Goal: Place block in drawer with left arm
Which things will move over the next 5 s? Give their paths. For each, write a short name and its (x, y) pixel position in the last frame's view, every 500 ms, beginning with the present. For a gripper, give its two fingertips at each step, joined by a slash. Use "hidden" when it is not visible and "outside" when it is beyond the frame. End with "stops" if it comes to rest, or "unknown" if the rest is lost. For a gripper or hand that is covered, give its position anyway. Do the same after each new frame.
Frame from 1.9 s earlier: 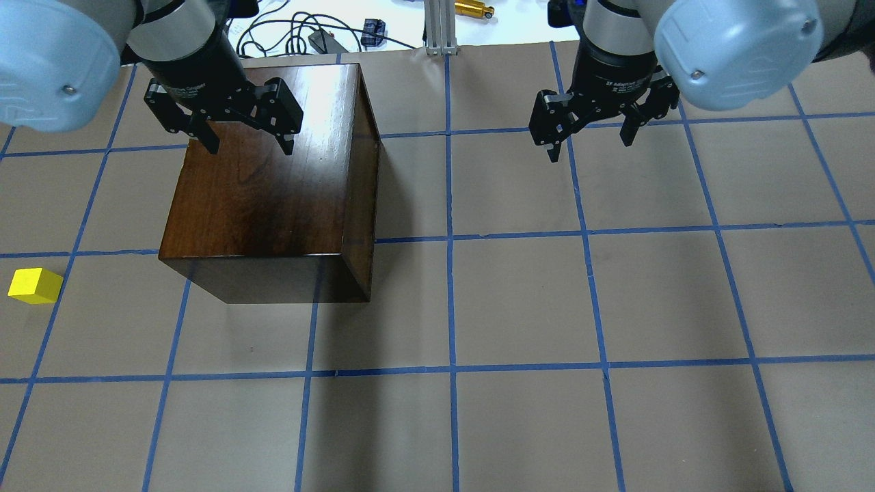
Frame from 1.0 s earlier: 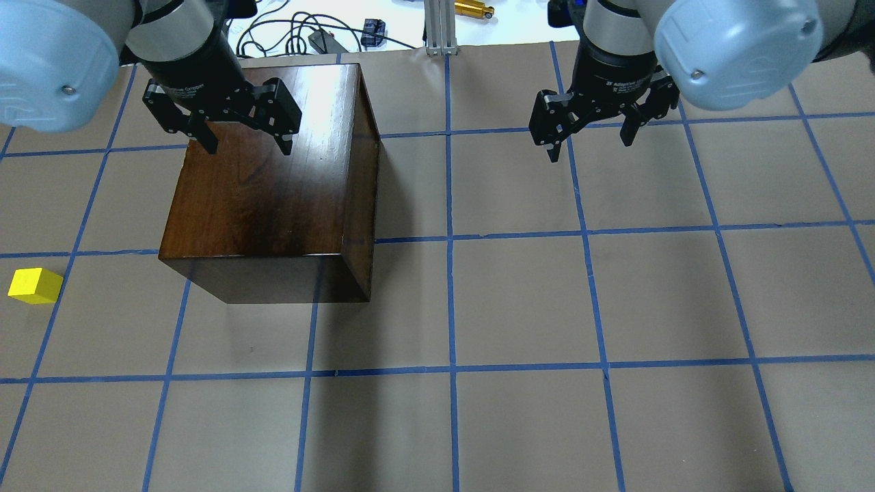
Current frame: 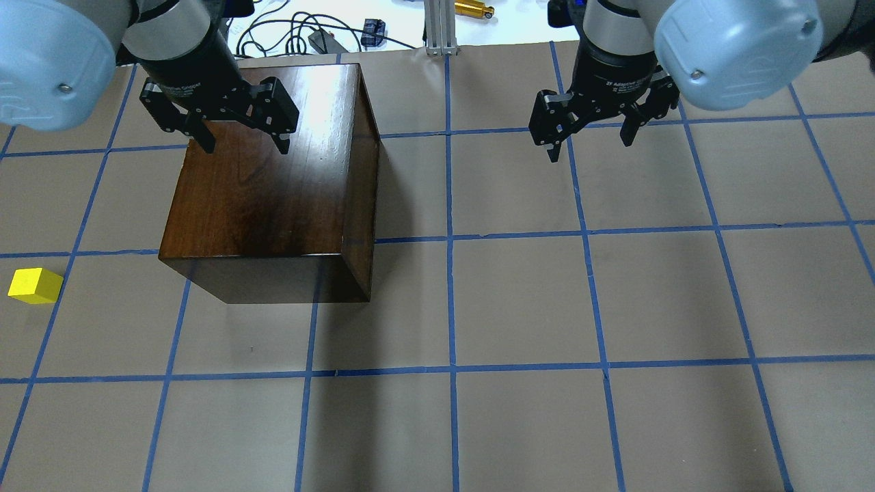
robot's left gripper: (216, 147)/(284, 147) (208, 145)/(277, 146) (142, 133)/(205, 136) (95, 139)/(153, 140) (89, 157)/(140, 154) (109, 174)/(149, 165) (129, 190)/(163, 174) (143, 201)/(174, 185) (153, 204)/(183, 188) (158, 203)/(187, 185) (163, 206)/(191, 190)

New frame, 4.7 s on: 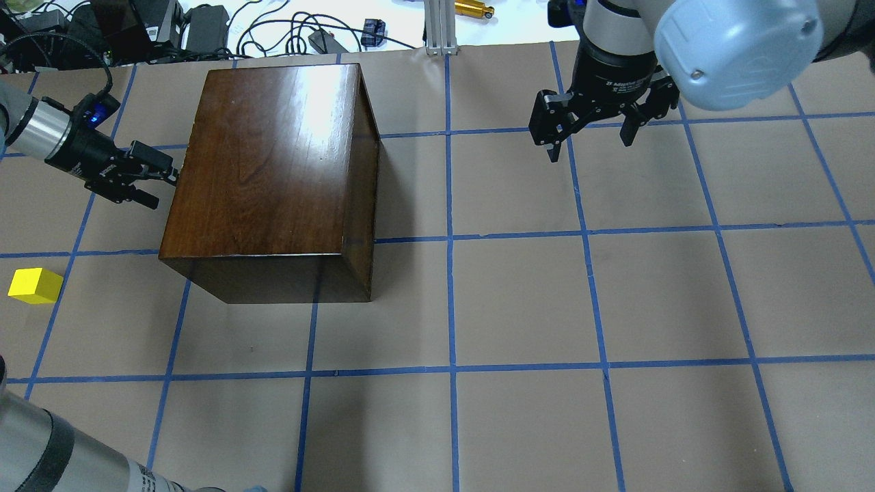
wooden drawer with pale interior: hidden hidden (223, 178) (213, 179) (195, 181) (181, 182) (173, 183) stops
robot's left gripper: (160, 204)/(189, 187) (162, 207)/(191, 190) (156, 206)/(185, 189) (137, 214)/(168, 198) (118, 221)/(149, 205) (98, 226)/(131, 210) (86, 228)/(118, 212) (80, 229)/(113, 212) (46, 219)/(84, 205) outside/(46, 233) outside/(26, 242)

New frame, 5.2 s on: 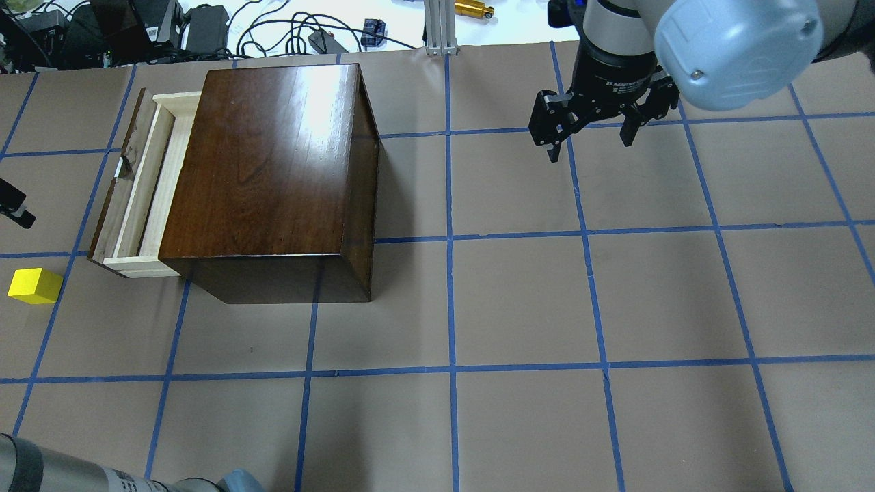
robot's left gripper: outside/(30, 224) (21, 177)/(79, 178) (111, 154)/(176, 155) (175, 160)/(245, 161) (187, 164)/(258, 163) (190, 161)/(259, 160) (136, 156)/(204, 160) (72, 161)/(141, 164) outside/(63, 186) outside outside

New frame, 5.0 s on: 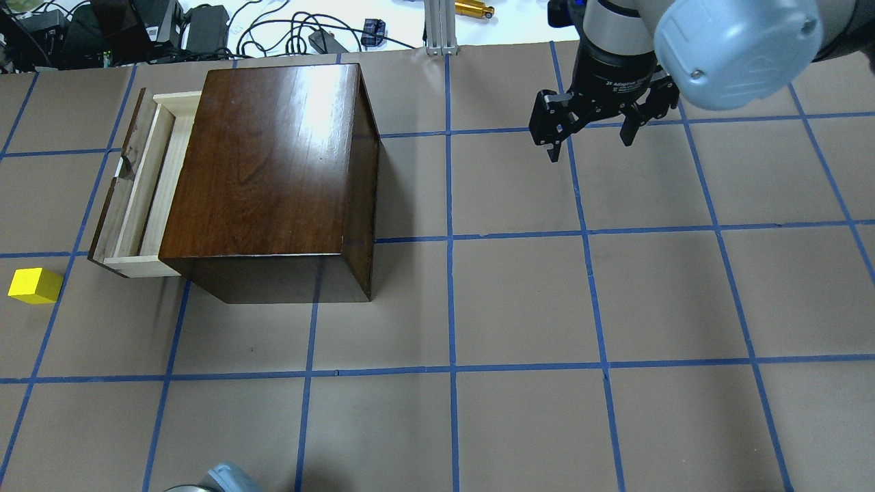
robot's left gripper: outside outside outside outside outside (8, 258)/(1, 303) (25, 263)/(18, 307) (35, 266)/(27, 309) (39, 266)/(32, 308) (43, 264)/(37, 304) (46, 273)/(43, 297)

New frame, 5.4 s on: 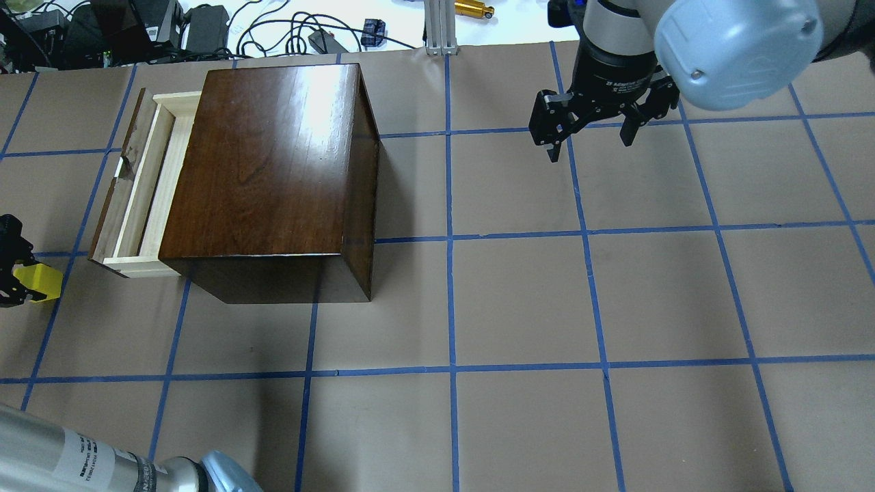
yellow block: (37, 283) (34, 282) (19, 254) (14, 195) (63, 153) (132, 150) (153, 164) (165, 175) stops
robot's left gripper: (47, 273)/(43, 298) (43, 271)/(40, 296) (27, 245)/(23, 271) (18, 187)/(12, 216) (70, 139)/(65, 169) (140, 141)/(134, 168) (170, 163)/(163, 189) (171, 145)/(162, 187) (135, 127)/(127, 179) (136, 138)/(153, 185) (166, 129)/(215, 158)

